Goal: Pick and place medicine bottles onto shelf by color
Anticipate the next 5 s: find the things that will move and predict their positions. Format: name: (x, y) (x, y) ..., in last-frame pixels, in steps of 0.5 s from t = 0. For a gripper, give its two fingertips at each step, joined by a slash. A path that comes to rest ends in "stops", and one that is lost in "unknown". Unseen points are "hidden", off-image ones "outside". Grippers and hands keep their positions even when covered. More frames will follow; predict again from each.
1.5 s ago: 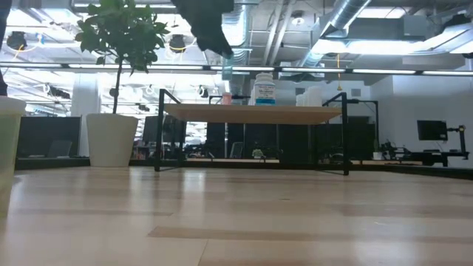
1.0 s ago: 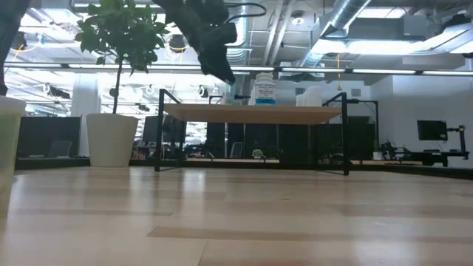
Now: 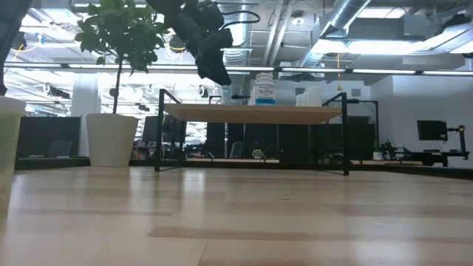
translucent yellow pill bottle: (4, 155) (4, 155) (4, 155) (4, 155) (4, 155) (4, 155) (4, 155) (4, 155) (4, 155) (4, 155) (19, 138)
robot's left gripper: (228, 87)/(229, 85) (230, 83)/(231, 80) (232, 62)/(234, 53) (211, 42)/(206, 26) (153, 17)/outside (48, 57)/(3, 27) (10, 120)/outside (41, 135)/outside (62, 128)/outside (47, 133)/outside (18, 122)/outside

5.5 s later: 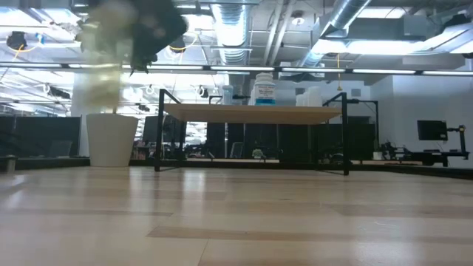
translucent yellow pill bottle: (105, 65) (155, 70) (204, 76) (231, 83) (229, 88) stops
robot's left gripper: (129, 42)/(105, 21) (247, 10)/(245, 2) (237, 61)/(239, 56) (234, 75)/(236, 71) (229, 84)/(231, 81) (231, 84)/(233, 81) (230, 85)/(234, 80) (231, 69)/(235, 62) (195, 8)/outside outside (127, 15)/(127, 4)

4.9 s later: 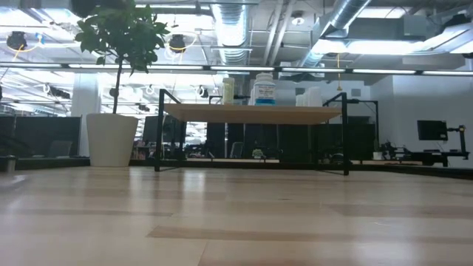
robot's left gripper: (129, 8)/outside (125, 44)/(125, 34) (121, 73)/(121, 64) stops
robot's right gripper: outside outside (432, 22)/(428, 24) (422, 41)/(418, 42) stops

